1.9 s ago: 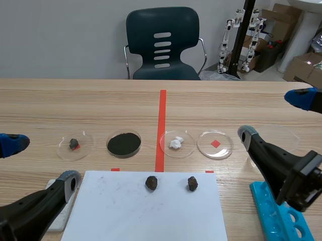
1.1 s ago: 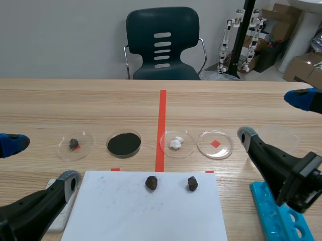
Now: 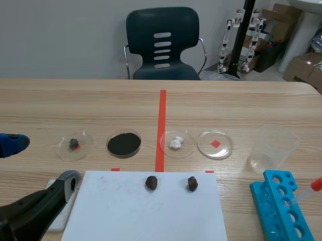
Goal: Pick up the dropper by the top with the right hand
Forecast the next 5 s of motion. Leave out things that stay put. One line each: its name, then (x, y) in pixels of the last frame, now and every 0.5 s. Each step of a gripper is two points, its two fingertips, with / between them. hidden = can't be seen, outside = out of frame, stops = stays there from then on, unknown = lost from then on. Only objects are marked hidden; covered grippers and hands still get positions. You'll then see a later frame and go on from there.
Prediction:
robot's right gripper: outside outside outside outside (286, 183)/outside (292, 197)/outside (298, 195)/outside (297, 186)/outside (298, 185)/outside (306, 186)/outside (313, 184)/(321, 181)

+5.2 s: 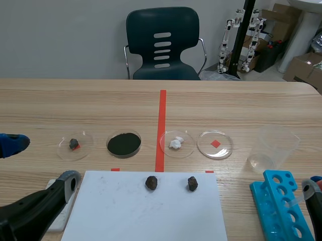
clear dropper with red bulb: (301, 198) (301, 198) (303, 199) (316, 194) (315, 155) (281, 131) (257, 136) (249, 151) (247, 154) stops
robot's right gripper: (314, 184)/(321, 182) (314, 184)/(318, 182) (314, 187)/(318, 186) outside outside (284, 109)/(288, 106) (254, 119)/(257, 115) (249, 132)/(252, 128) stops

